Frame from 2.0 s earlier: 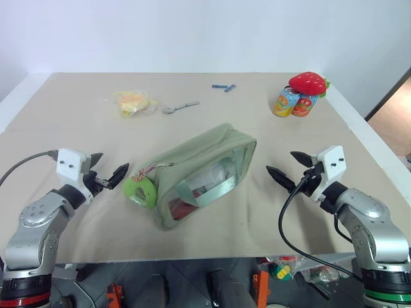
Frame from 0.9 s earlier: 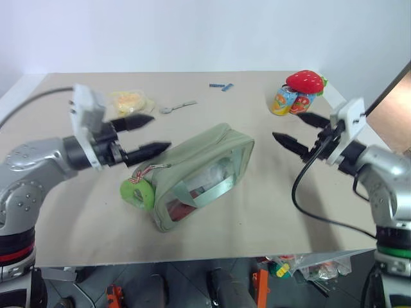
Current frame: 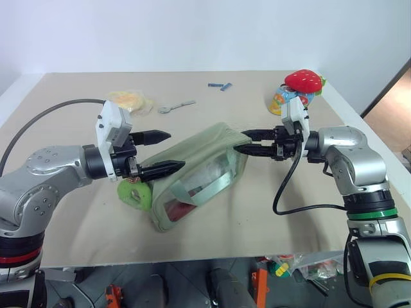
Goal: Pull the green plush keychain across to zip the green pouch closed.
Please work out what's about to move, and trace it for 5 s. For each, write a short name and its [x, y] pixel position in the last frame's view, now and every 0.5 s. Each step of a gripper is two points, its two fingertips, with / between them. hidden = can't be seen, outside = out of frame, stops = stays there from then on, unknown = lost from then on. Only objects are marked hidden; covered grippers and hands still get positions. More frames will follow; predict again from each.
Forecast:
green pouch with clear window: [194, 175] [205, 169] [218, 169] stops
green plush ring keychain: [135, 194] [143, 175] [153, 158] [154, 158] [153, 158] [153, 158] [154, 158] [155, 158] [155, 157] [181, 143] [207, 137]
left gripper: [171, 135]/[186, 162] [171, 132]/[186, 159] [177, 132]/[191, 160] [148, 139]/[165, 156] [140, 149]/[158, 161] [138, 151]/[152, 156] [148, 152]/[151, 153] [150, 152]/[152, 154] [152, 152]/[155, 155] [177, 136]/[180, 140] [202, 128]/[205, 132]
right gripper: [240, 133]/[233, 148] [253, 136]/[248, 142] [270, 151]/[265, 158] [269, 153]/[264, 159] [265, 151]/[260, 157] [264, 151]/[259, 157] [264, 153]/[260, 158] [266, 155]/[261, 161] stops

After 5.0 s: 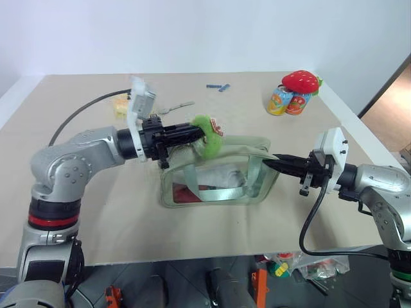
green pouch with clear window: [216, 171] [216, 171] [216, 171] [216, 170] [216, 169] [221, 169] [223, 169] [224, 169] [228, 160] [226, 156] [223, 149]
green plush ring keychain: [207, 137] [207, 141] [207, 144] [205, 143] [206, 139] [209, 140] [210, 140] [211, 139] [241, 98] [277, 94] [299, 120]
left gripper: [202, 128]/[205, 132] [180, 135]/[188, 150] [158, 142]/[171, 167] [162, 157]/[175, 178] [169, 161]/[173, 164] [172, 162]/[175, 165] [173, 162]/[176, 164] [175, 161]/[178, 164] [178, 146]/[180, 149] [176, 142]/[179, 144] [175, 138]/[178, 141]
right gripper: [268, 155]/[263, 160] [267, 154]/[262, 160] [266, 154]/[261, 159] [265, 153]/[260, 158] [267, 146]/[260, 157] [268, 120]/[257, 152] [242, 131]/[234, 151] [216, 142]/[211, 150] [249, 97]/[243, 105] [284, 95]/[278, 102] [304, 122]/[300, 128]

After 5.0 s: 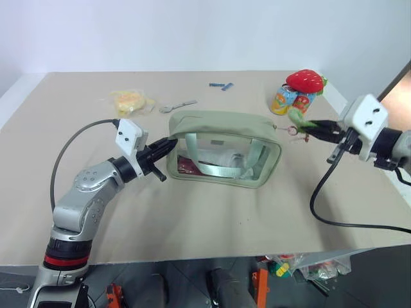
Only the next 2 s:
green plush ring keychain: [299, 120] [274, 151] hidden hidden hidden
left gripper: [175, 138]/[178, 141] [176, 139]/[179, 142] [176, 139]/[179, 142] [172, 137]/[184, 147] [169, 133]/[187, 151]
right gripper: [304, 122]/[300, 128] [277, 156]/[275, 160] [274, 161]/[272, 165] [284, 149]/[274, 163] [298, 133]/[279, 159]

